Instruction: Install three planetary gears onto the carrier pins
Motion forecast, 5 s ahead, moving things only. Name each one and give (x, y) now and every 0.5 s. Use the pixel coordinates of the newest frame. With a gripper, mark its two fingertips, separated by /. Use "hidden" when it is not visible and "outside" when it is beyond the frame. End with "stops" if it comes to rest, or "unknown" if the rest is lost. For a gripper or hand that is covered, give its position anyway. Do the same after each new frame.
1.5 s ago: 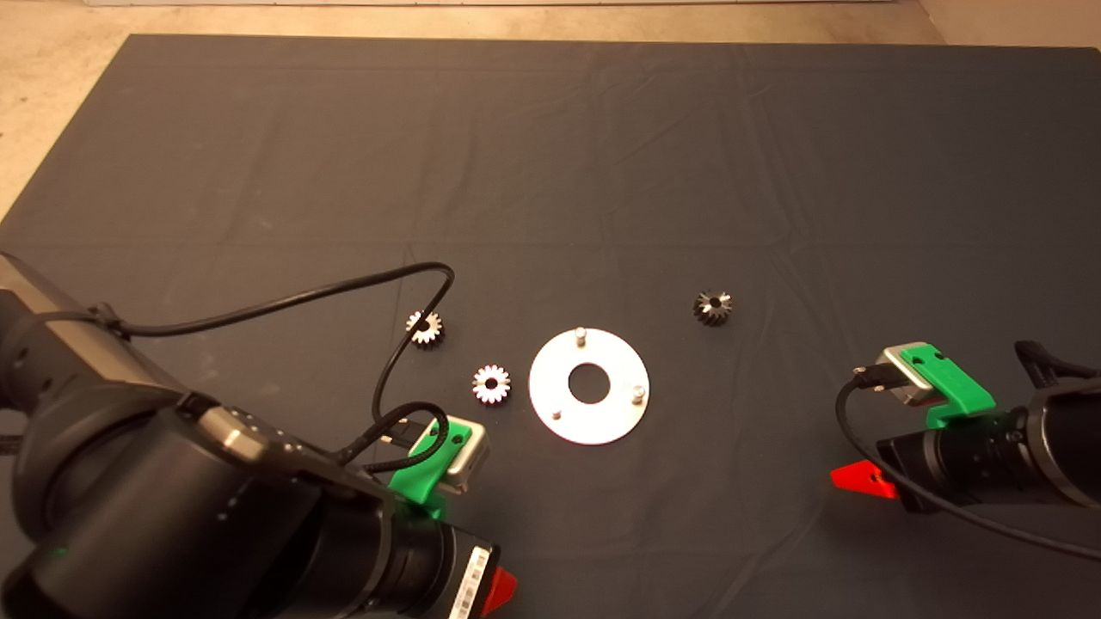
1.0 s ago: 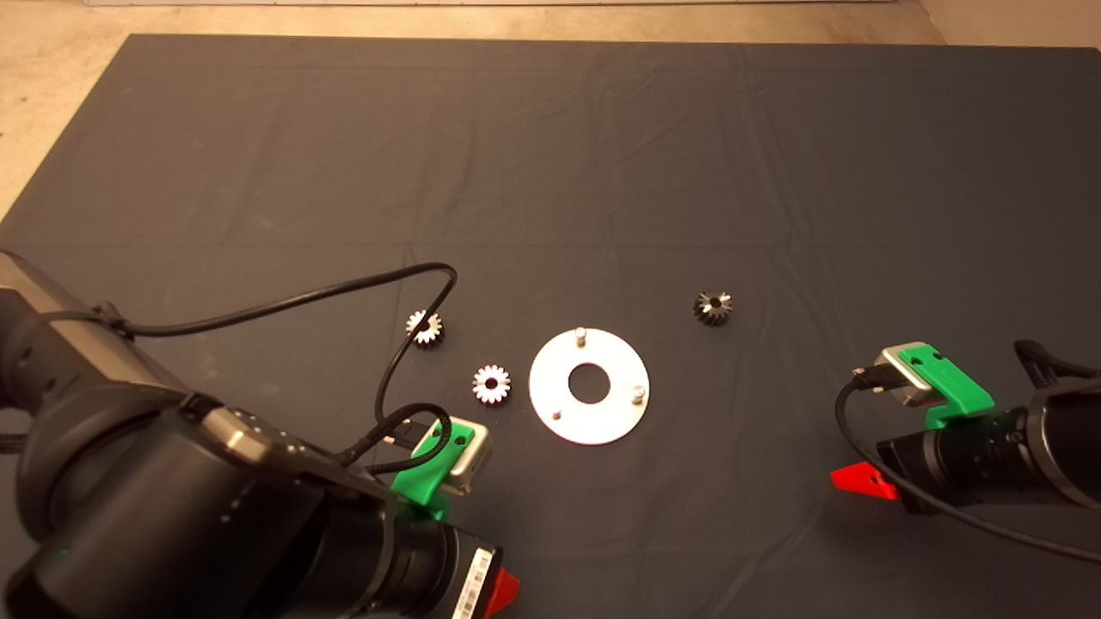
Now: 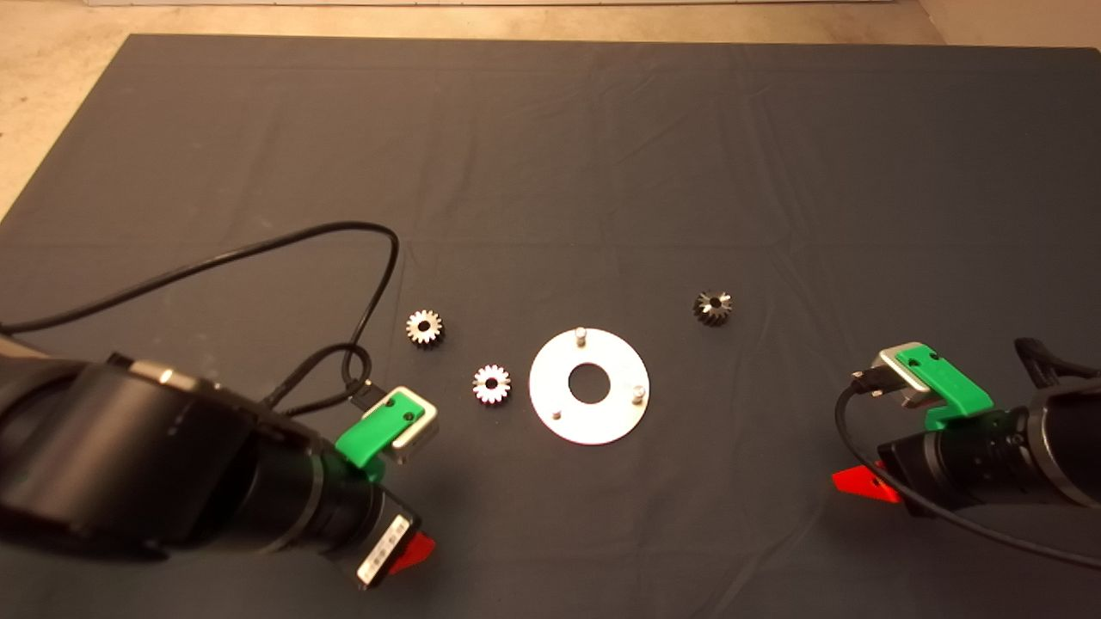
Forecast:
robot's left gripper: (365, 498)/(422, 543) (366, 417)/(417, 452) (360, 385)/(408, 419) (361, 352)/(409, 385) (391, 341)/(438, 370) (402, 330)/(449, 357) (399, 324)/(446, 350) (404, 312)/(450, 335) (412, 323)/(457, 347) stops
robot's right gripper: (841, 475)/(901, 457) (840, 478)/(900, 460) (839, 481)/(899, 463) (839, 487)/(899, 469) (838, 487)/(897, 469) (838, 487)/(897, 469) (835, 488)/(894, 468) (825, 489)/(883, 469) stops

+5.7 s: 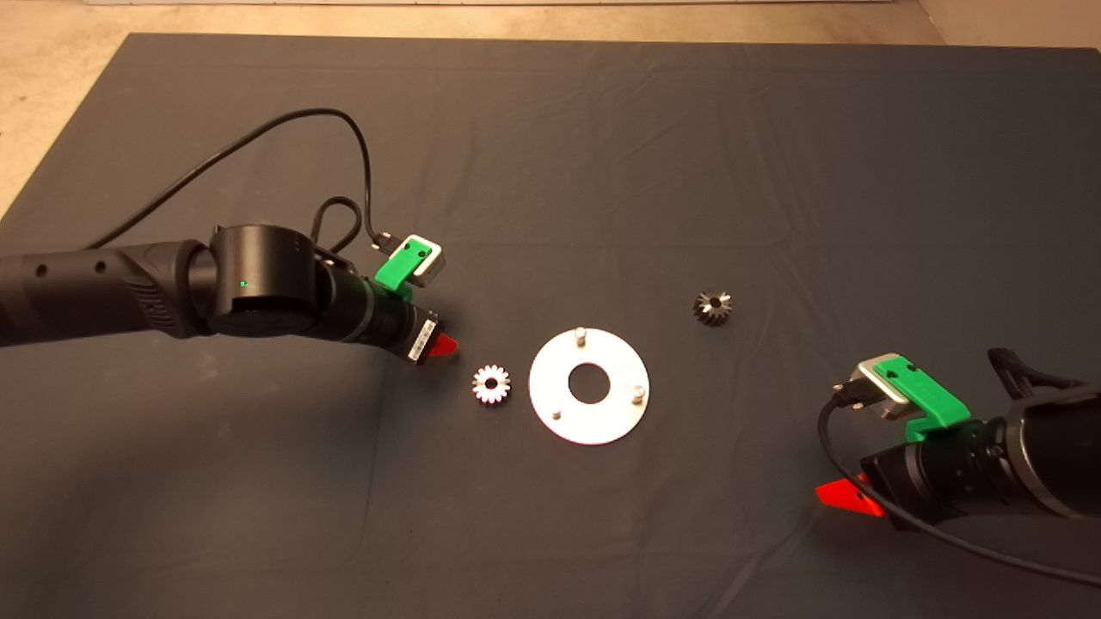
small silver gear: (423, 327) (423, 327) (423, 327) (423, 327) (423, 327) (423, 327) (423, 327) (424, 326) (424, 326) (425, 325) (471, 318)
robot's left gripper: (406, 321)/(448, 342) (408, 324)/(445, 342) (410, 325)/(442, 340) (414, 326)/(443, 340) (416, 329)/(442, 343) (418, 329)/(439, 339) (418, 329)/(437, 339) (413, 335)/(429, 343) (410, 340)/(424, 348) (414, 326)/(428, 335) (465, 318)/(478, 328)

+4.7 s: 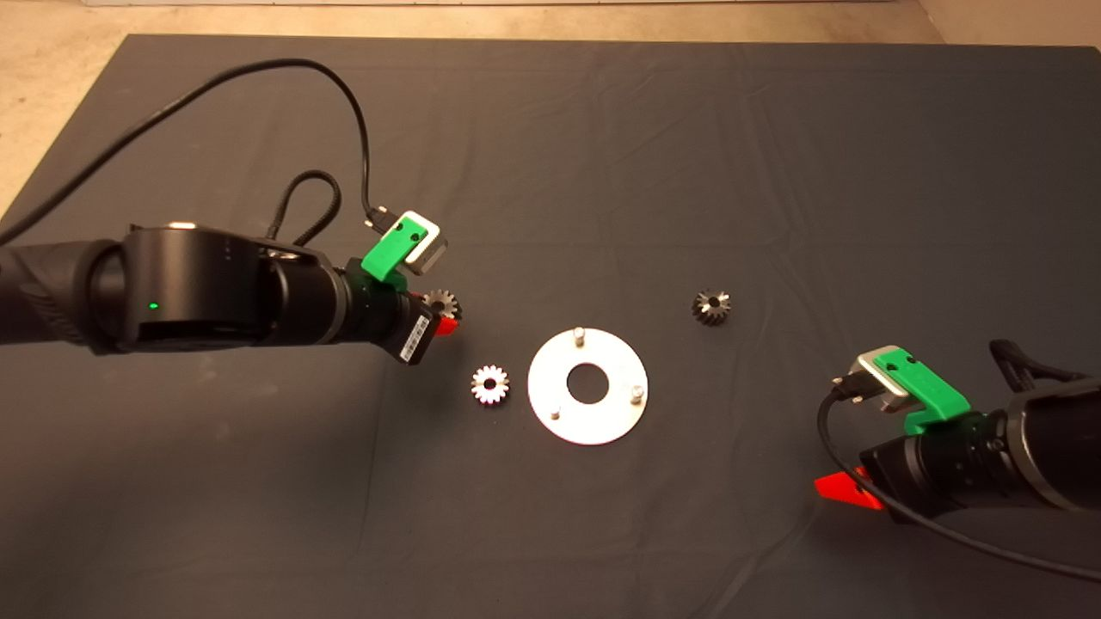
small silver gear: (440, 309) (498, 325) (553, 329) (602, 319) (599, 316) (592, 324) (589, 333) (586, 340) (584, 336) stops
robot's left gripper: (431, 310)/(444, 320) (516, 336)/(530, 348) (555, 339)/(569, 352) (593, 320)/(606, 332) (587, 317)/(599, 329) (582, 325)/(595, 337) (584, 342)/(594, 355) (579, 339)/(590, 351) (577, 336)/(588, 348) (575, 332)/(586, 345) (576, 325)/(586, 337)

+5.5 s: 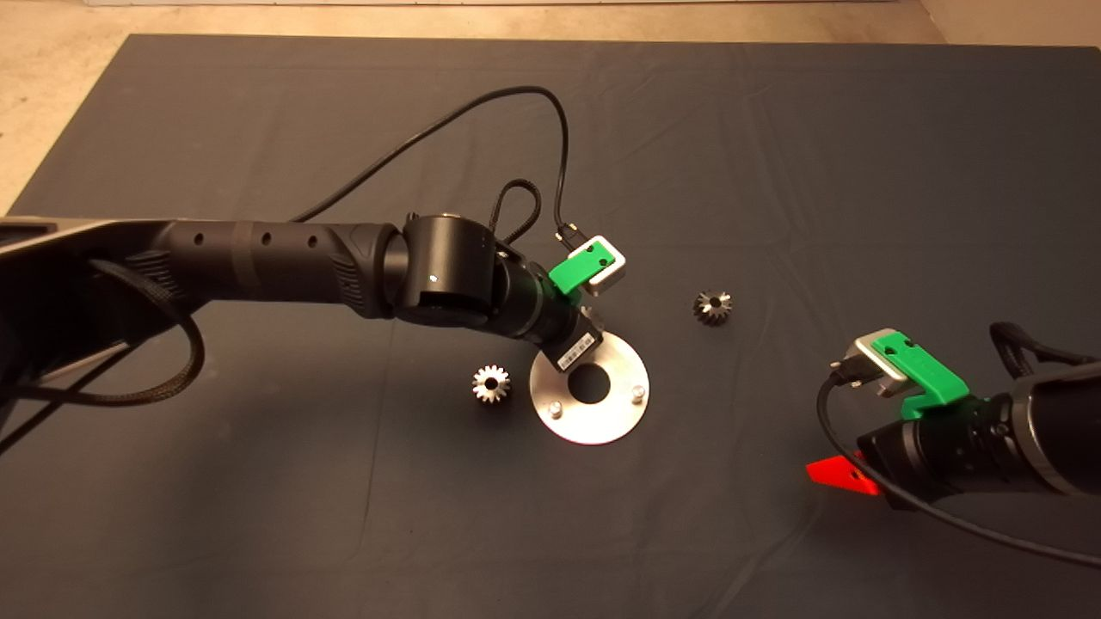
small silver gear: (583, 325) (585, 324) (585, 327) (585, 328) (587, 328) (594, 324) (581, 303) (585, 302) (588, 301) (588, 307) (588, 315)
robot's left gripper: (577, 324)/(588, 335) (579, 322)/(590, 334) (579, 325)/(589, 337) (579, 332)/(587, 345) (580, 327)/(589, 340) (588, 323)/(596, 336) (577, 302)/(586, 315) (579, 297)/(588, 309) (582, 299)/(592, 312) (583, 302)/(592, 314) (582, 314)/(591, 326)

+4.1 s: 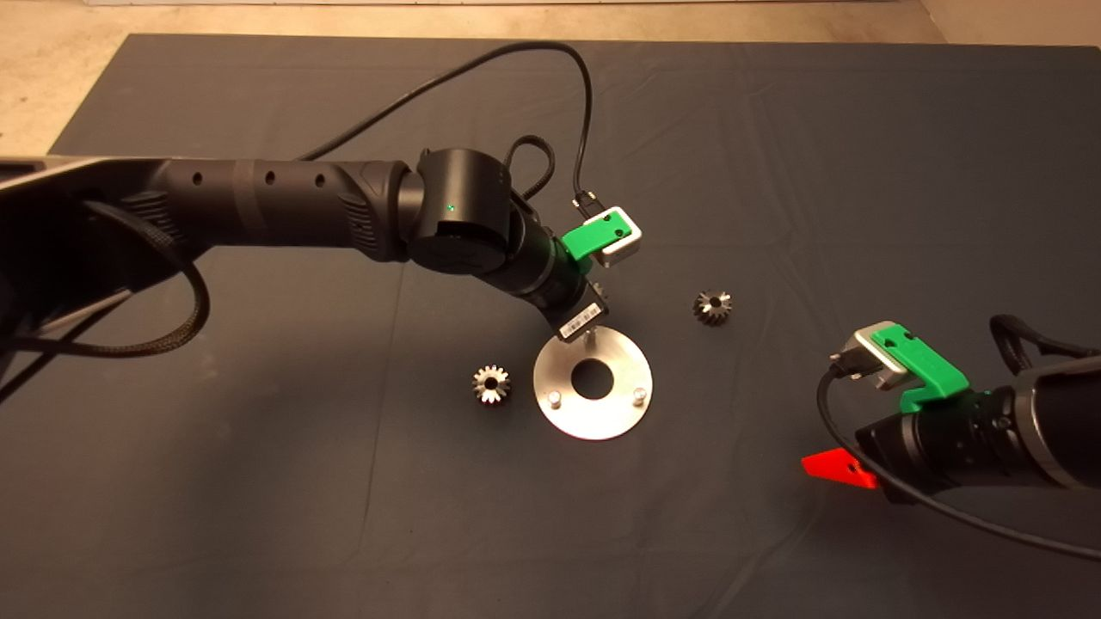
small silver gear: (588, 301) (588, 309) (588, 316) (589, 323) (592, 325) stops
robot's left gripper: (582, 299)/(591, 312) (583, 302)/(592, 314) (581, 317)/(590, 329) (583, 324)/(592, 336) stops

